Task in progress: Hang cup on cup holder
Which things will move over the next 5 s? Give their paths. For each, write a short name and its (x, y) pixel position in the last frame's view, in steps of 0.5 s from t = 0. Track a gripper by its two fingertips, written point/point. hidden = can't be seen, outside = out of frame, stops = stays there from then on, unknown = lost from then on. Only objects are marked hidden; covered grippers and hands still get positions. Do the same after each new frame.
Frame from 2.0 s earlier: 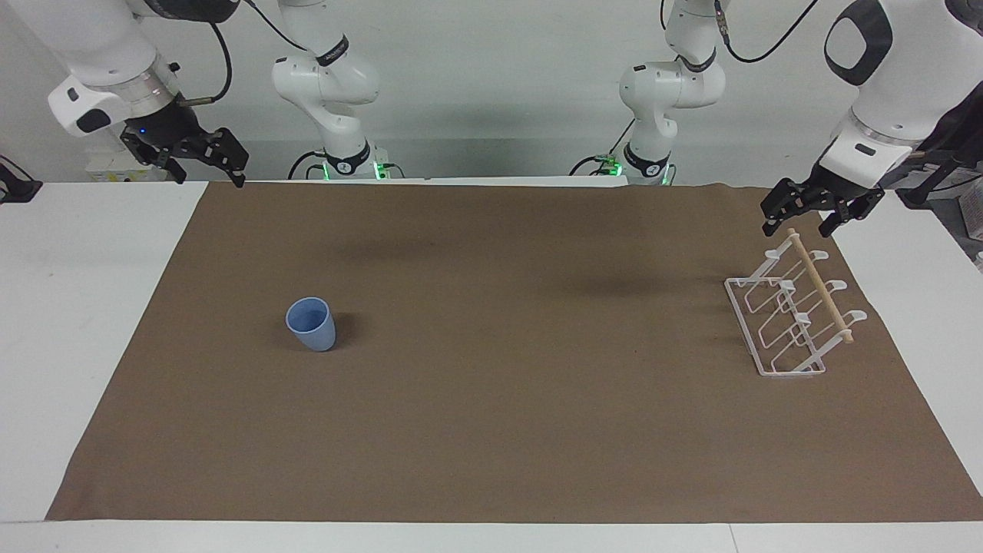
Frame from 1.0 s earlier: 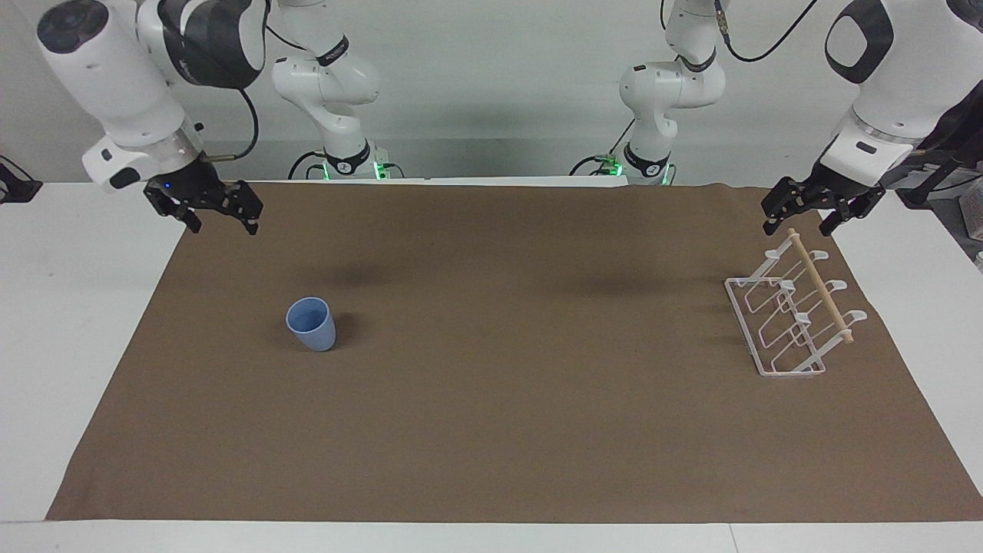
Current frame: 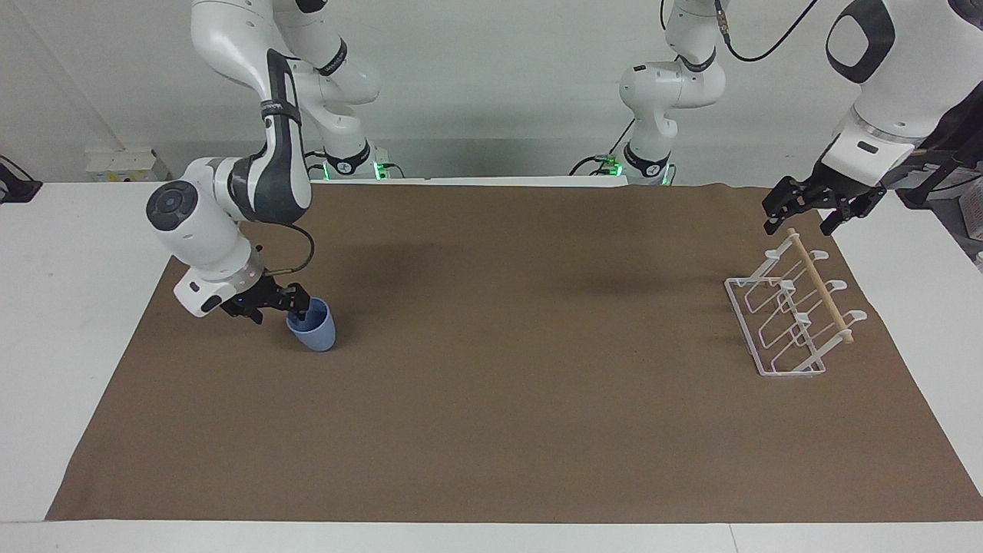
blue plastic cup: (310, 324) (310, 324) (310, 318) (356, 288) (442, 259) (517, 241) (562, 235) stops
robot's left gripper: (772, 229)/(825, 229) (772, 229)/(825, 228) (772, 228)/(825, 228) (772, 228)/(824, 228) (768, 221)/(820, 221) (729, 227)/(769, 218) (670, 236)/(686, 211) (628, 238)/(628, 206) (602, 253)/(594, 220) (589, 257)/(582, 223) (584, 260)/(577, 229)
robot's right gripper: (261, 320)/(302, 317) (283, 322)/(305, 319) (294, 321)/(296, 321) (336, 293)/(337, 292) (420, 259)/(421, 258) (499, 246)/(500, 246) (551, 237)/(552, 236) stops

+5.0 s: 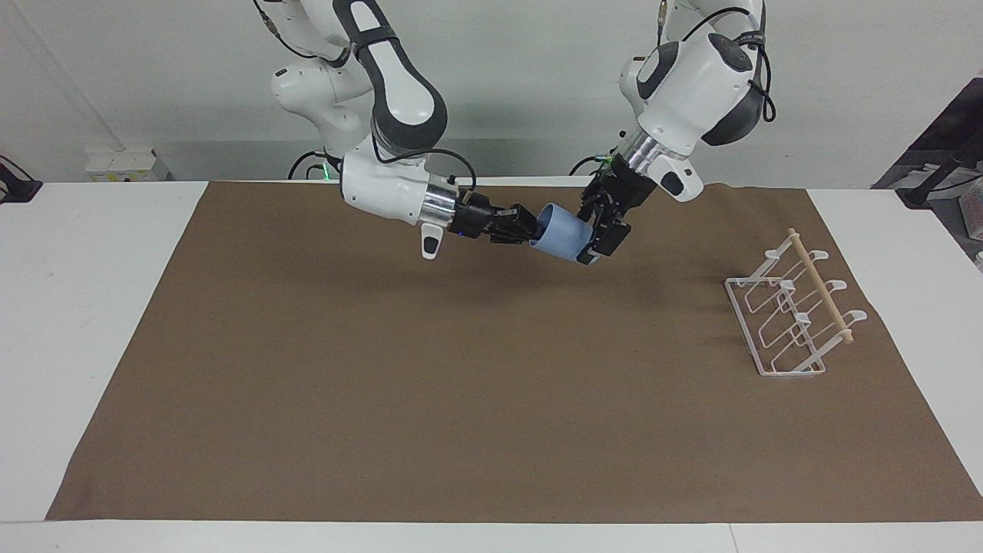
blue plastic cup: (567, 233) (565, 236) (570, 238) (620, 244) (717, 259) (812, 270) (851, 290) (842, 309) (823, 314) (823, 320) (821, 324)
robot's left gripper: (583, 260)/(576, 229) (576, 260)/(571, 234) (575, 260)/(571, 233) (629, 268)/(622, 239) (729, 280)/(722, 251) (837, 281)/(830, 249) (863, 315)/(866, 278) (849, 331)/(857, 294) (828, 332)/(833, 297) (827, 335)/(833, 301) (828, 340)/(834, 306)
robot's right gripper: (551, 238)/(552, 237) (549, 241)/(550, 240) (546, 242)/(552, 238) (486, 256)/(509, 238) (364, 291)/(401, 279) (226, 279)/(275, 277) (158, 198)/(214, 200) (166, 189)/(223, 191) stops

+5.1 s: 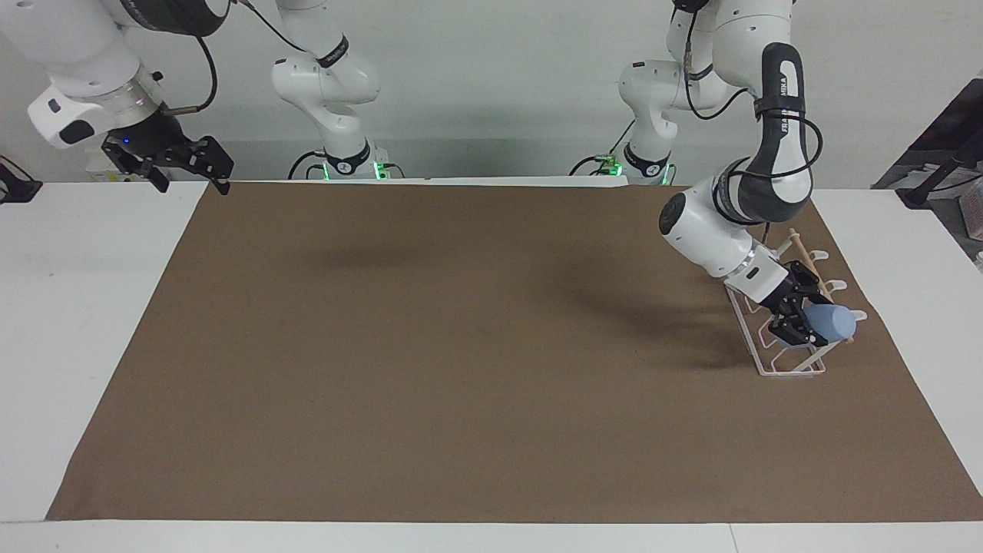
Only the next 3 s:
blue plastic cup: (820, 324) (796, 334) (785, 336) stops
robot's left gripper: (827, 340)/(832, 307) (823, 340)/(828, 299) (818, 321)/(826, 278) (791, 302)/(810, 265) (785, 275)/(827, 252) (769, 244)/(820, 234) (777, 233)/(830, 227)

